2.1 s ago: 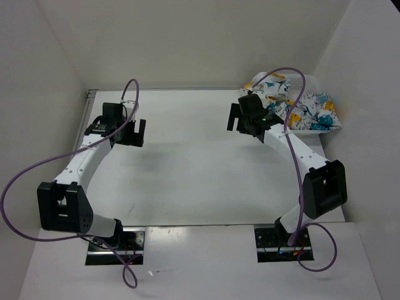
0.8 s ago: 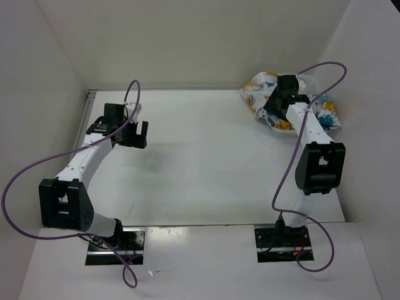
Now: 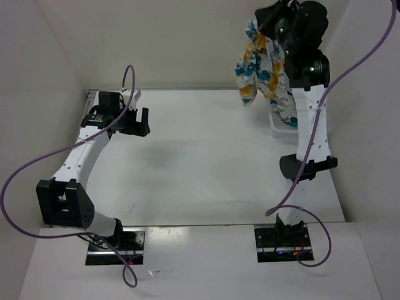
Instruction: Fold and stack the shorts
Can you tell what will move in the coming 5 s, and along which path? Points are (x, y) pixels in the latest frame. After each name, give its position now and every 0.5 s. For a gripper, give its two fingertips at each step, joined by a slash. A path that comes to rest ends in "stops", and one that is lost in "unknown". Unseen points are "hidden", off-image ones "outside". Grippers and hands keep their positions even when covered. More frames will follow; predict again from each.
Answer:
patterned white, yellow and teal shorts: (270, 74) (189, 118) (185, 168) (185, 170) (185, 170) (182, 158) (179, 122) (182, 151) (184, 164) (183, 163) (176, 152)
robot's left gripper: (130, 127)/(149, 130) (108, 117)/(128, 117) (114, 113)/(133, 114) (145, 166)/(160, 171) (159, 180)/(172, 187) (165, 168)/(165, 168) (143, 103)/(143, 103) (141, 125)/(157, 128) (133, 177)/(148, 179) (147, 174)/(148, 174) (145, 127)/(147, 127)
robot's right gripper: (256, 10)/(256, 10) (200, 34)/(203, 34) (222, 86)/(245, 92) (220, 126)/(235, 131) (203, 131)/(218, 134) (209, 125)/(210, 125) (230, 101)/(231, 101) (236, 137)/(253, 145) (237, 157)/(251, 165) (235, 169)/(243, 174) (230, 141)/(232, 143)

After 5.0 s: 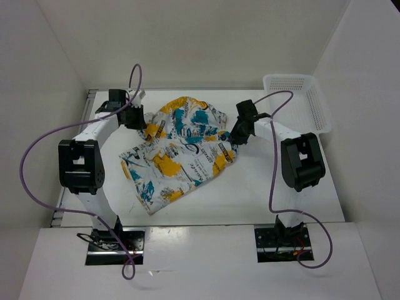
patterned white, yellow and teal shorts: (176, 152) (176, 152) (176, 153) (177, 154) (178, 154) (178, 150) (177, 143) (177, 143) (177, 142) (177, 140) (175, 126)
robot's left gripper: (145, 127)/(147, 127) (135, 172)/(150, 173) (144, 160)/(144, 160) (131, 146)/(146, 147) (125, 175)/(141, 176) (135, 160)/(135, 160) (116, 135)/(134, 135) (122, 183)/(139, 181) (134, 181)/(134, 181) (130, 166)/(130, 166) (129, 162)/(129, 162)
robot's right gripper: (230, 141)/(232, 143) (235, 146)/(248, 154) (234, 154)/(234, 154) (234, 162)/(236, 164) (233, 157)/(239, 162) (233, 155)/(239, 160) (228, 139)/(243, 150) (232, 150)/(247, 159) (233, 151)/(248, 160) (229, 160)/(238, 166) (228, 152)/(228, 152)

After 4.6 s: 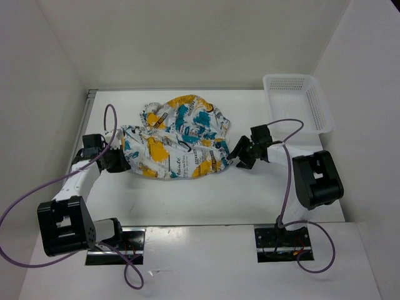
patterned white, yellow and teal shorts: (177, 140) (174, 123) (171, 107) (184, 101) (171, 124) (172, 147) (177, 152) (178, 160) (181, 168) (184, 171) (184, 171)
robot's left gripper: (130, 167)/(130, 167) (128, 158)/(128, 158) (108, 88)/(108, 88) (86, 54)/(86, 54) (71, 45)/(71, 45) (122, 82)/(122, 82) (129, 94)/(129, 94) (131, 134)/(131, 134) (135, 172)/(135, 172) (128, 178)/(140, 180) (150, 168)/(150, 168)
robot's right gripper: (228, 158)/(236, 165) (227, 146)/(227, 146) (235, 83)/(235, 83) (276, 71)/(276, 71) (291, 89)/(291, 89) (245, 110)/(245, 110) (233, 109)/(233, 109) (238, 126)/(238, 126) (249, 142)/(249, 142) (250, 149)/(258, 156) (245, 153)/(245, 153)

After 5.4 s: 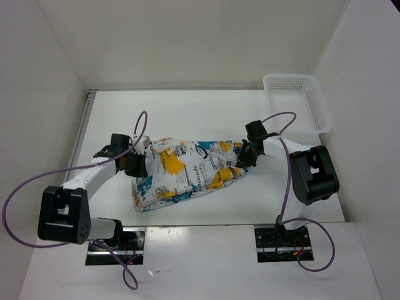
patterned white, yellow and teal shorts: (184, 171) (183, 171) (183, 171) (184, 171) (189, 170) (203, 156) (208, 149) (207, 150) (204, 149) (195, 150) (189, 149)
robot's left gripper: (147, 175)/(147, 175) (142, 154)/(142, 154) (153, 154)/(155, 154) (171, 162)/(173, 163) (186, 165)/(186, 166) (188, 146)/(189, 147) (175, 150)/(183, 154) (161, 166)/(175, 172) (166, 168)/(166, 168) (146, 162)/(146, 162) (139, 160)/(139, 160)
robot's right gripper: (237, 166)/(237, 166) (226, 160)/(240, 164) (232, 156)/(250, 161) (235, 163)/(237, 164) (244, 157)/(244, 157) (251, 123)/(251, 123) (249, 132)/(249, 132) (243, 128)/(260, 134) (241, 128)/(259, 134) (241, 138)/(256, 143) (239, 147)/(254, 152)

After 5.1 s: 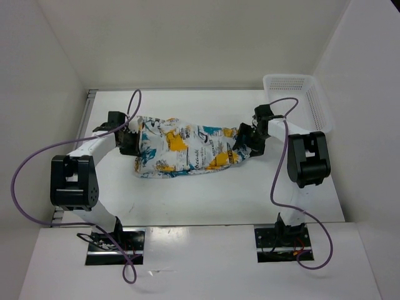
patterned white, yellow and teal shorts: (188, 148) (184, 146) (192, 150) (202, 154) (201, 155) (200, 156) (200, 156) (199, 155) (194, 153) (191, 153) (190, 153)
robot's left gripper: (140, 155)/(140, 155) (142, 156)/(142, 156) (145, 158)/(145, 158) (158, 167)/(158, 167) (153, 161)/(154, 161) (152, 155)/(155, 155) (152, 173)/(160, 174) (155, 171)/(155, 171) (146, 151)/(146, 151) (145, 158)/(145, 158) (144, 155)/(144, 155)
robot's right gripper: (233, 150)/(248, 156) (234, 152)/(234, 152) (246, 147)/(246, 147) (259, 142)/(259, 142) (250, 154)/(265, 159) (250, 154)/(266, 160) (250, 155)/(266, 161) (256, 157)/(260, 159) (259, 146)/(260, 146) (249, 163)/(257, 167) (251, 155)/(251, 155)

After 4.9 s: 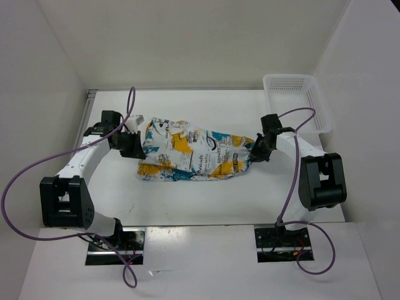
patterned white, yellow and teal shorts: (190, 153) (190, 152) (190, 152) (191, 152) (190, 152) (201, 154) (213, 153) (211, 150) (207, 151) (205, 152) (204, 154)
robot's left gripper: (145, 157)/(145, 157) (138, 155)/(138, 155) (132, 160)/(146, 159) (152, 146)/(161, 148) (154, 155)/(162, 156) (173, 162)/(180, 166) (154, 156)/(162, 158) (164, 154)/(170, 156) (174, 157)/(178, 159) stops
robot's right gripper: (250, 160)/(250, 160) (251, 147)/(251, 147) (246, 149)/(260, 156) (238, 152)/(250, 157) (238, 154)/(238, 154) (254, 151)/(254, 151) (264, 126)/(264, 126) (245, 127)/(245, 127) (220, 127)/(220, 127) (196, 134)/(196, 134) (191, 138)/(195, 138)

